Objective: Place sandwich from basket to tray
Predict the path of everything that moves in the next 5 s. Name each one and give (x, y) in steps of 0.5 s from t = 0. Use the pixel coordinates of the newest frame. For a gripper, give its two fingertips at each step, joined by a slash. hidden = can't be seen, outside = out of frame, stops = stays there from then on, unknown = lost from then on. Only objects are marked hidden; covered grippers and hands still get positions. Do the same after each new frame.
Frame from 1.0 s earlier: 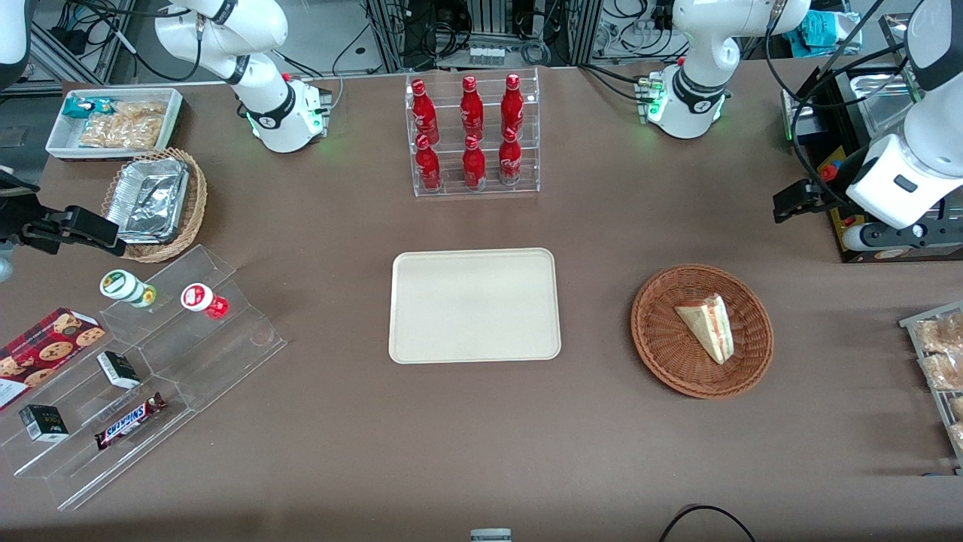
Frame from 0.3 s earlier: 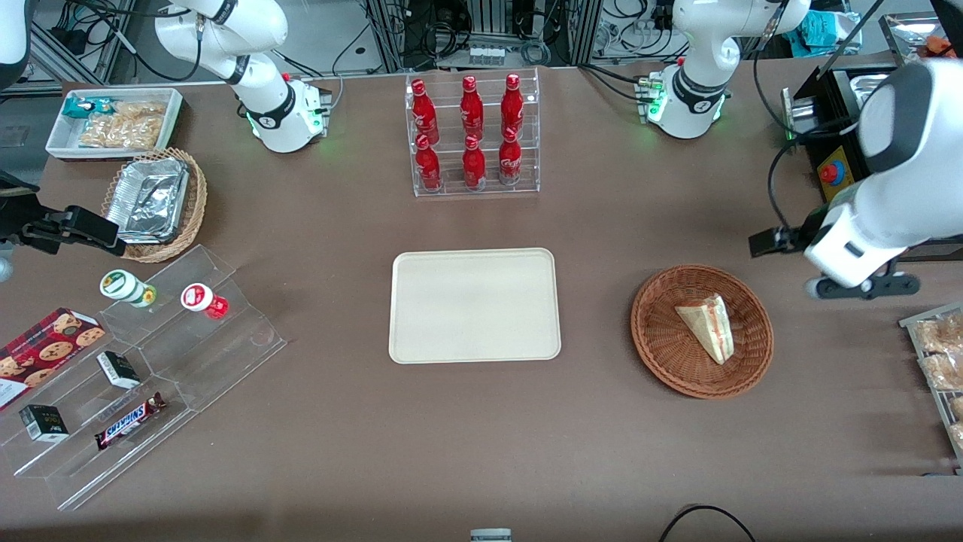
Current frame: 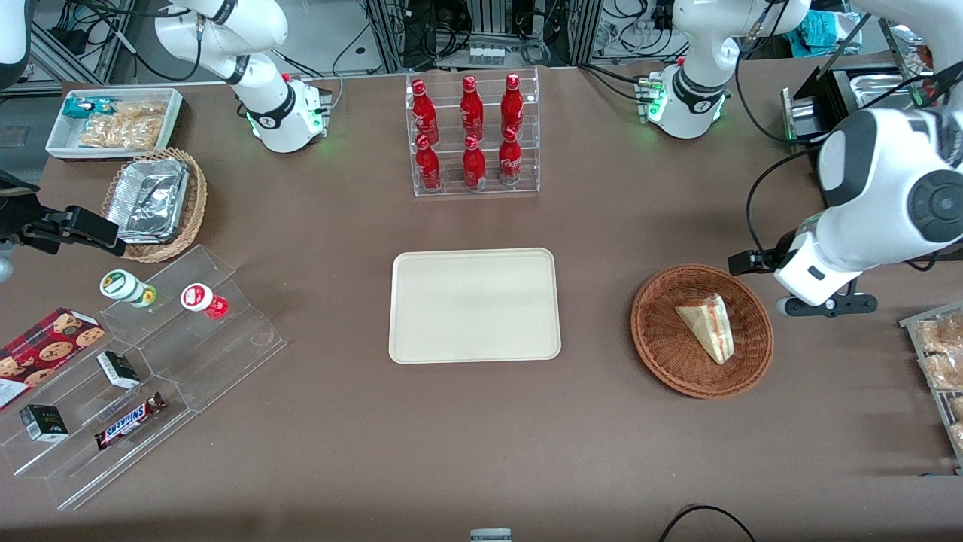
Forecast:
wedge sandwich: (709, 325) (709, 325) (709, 325) (709, 325) (712, 330) (635, 327) (558, 323) (500, 316) (482, 309) (476, 303) (474, 299)
gripper: (734, 271)/(784, 268) (713, 297)/(754, 285) (700, 317)/(732, 294) (695, 318)/(718, 300) (706, 316)/(712, 311) (650, 304)/(657, 303) (560, 302)/(567, 301) (494, 287)/(500, 287) (480, 286)/(486, 286) (472, 278)/(478, 277) (459, 285)/(490, 281)

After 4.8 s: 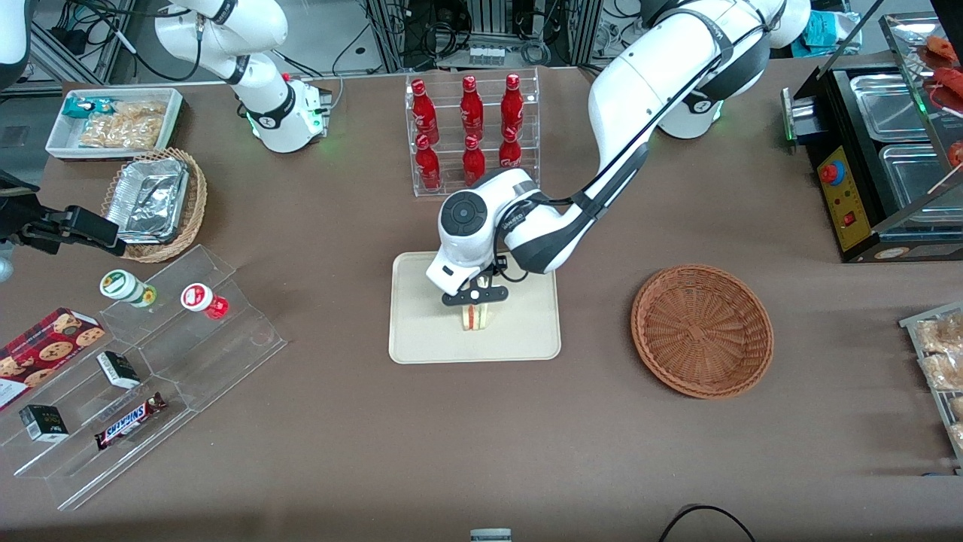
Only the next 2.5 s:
gripper: (465, 280)/(483, 278) (477, 284)/(520, 274) (552, 303)/(595, 282) (629, 290)/(676, 274) (694, 238)/(747, 231) (760, 213)/(816, 212)

